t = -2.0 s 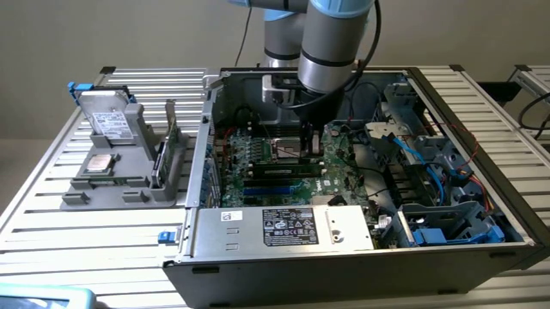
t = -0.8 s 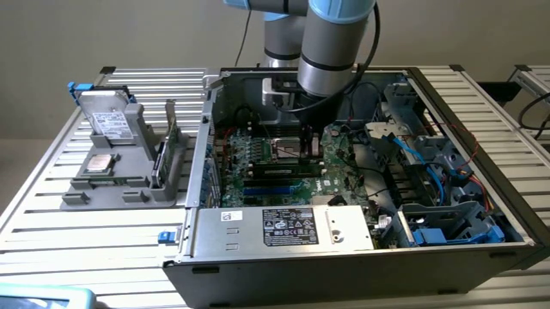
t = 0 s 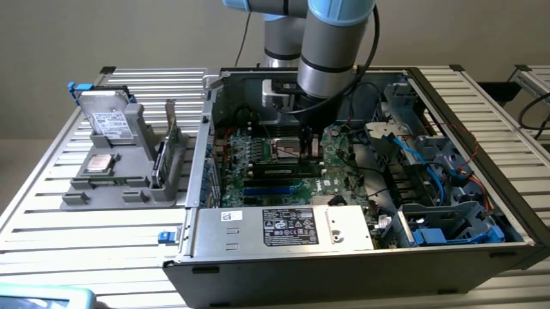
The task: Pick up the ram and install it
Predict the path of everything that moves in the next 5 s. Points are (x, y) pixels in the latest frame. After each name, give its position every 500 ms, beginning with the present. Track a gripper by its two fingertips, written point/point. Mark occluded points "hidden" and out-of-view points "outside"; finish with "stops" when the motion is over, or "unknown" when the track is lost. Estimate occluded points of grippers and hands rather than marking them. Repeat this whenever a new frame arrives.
gripper: (303, 164)/(303, 164) (303, 165)/(303, 165) (303, 165)/(303, 165) (303, 165)/(303, 165) (303, 166)/(303, 166) (303, 166)/(303, 166) (303, 163)/(303, 163) (304, 160)/(304, 160) (300, 160)/(300, 161) (294, 161)/(294, 161) (289, 162)/(289, 162)

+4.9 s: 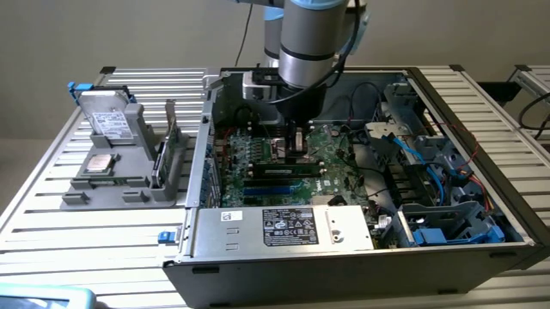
gripper: (290, 162)/(290, 162) (285, 162)/(285, 162) (282, 162)/(282, 163) (281, 164)/(281, 164) (279, 164)/(279, 164) (277, 165)/(277, 165) (277, 166)/(277, 167) (277, 166)/(277, 166) (277, 161)/(277, 161) (279, 159)/(279, 160) (283, 158)/(283, 158)

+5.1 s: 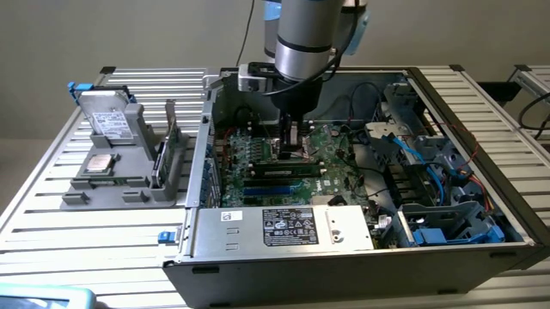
gripper: (284, 157)/(284, 157) (289, 153)/(289, 153) (291, 151)/(291, 151) stops

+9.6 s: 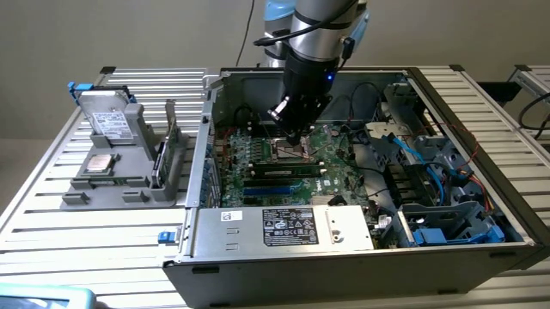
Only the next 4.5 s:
gripper: (292, 143)/(292, 143) (292, 142)/(292, 143) (292, 141)/(292, 141) (292, 140)/(292, 140) (292, 139)/(292, 139) (293, 136)/(292, 136) (293, 131)/(293, 132) (293, 129)/(293, 129) (296, 131)/(296, 131) (300, 134)/(299, 134)

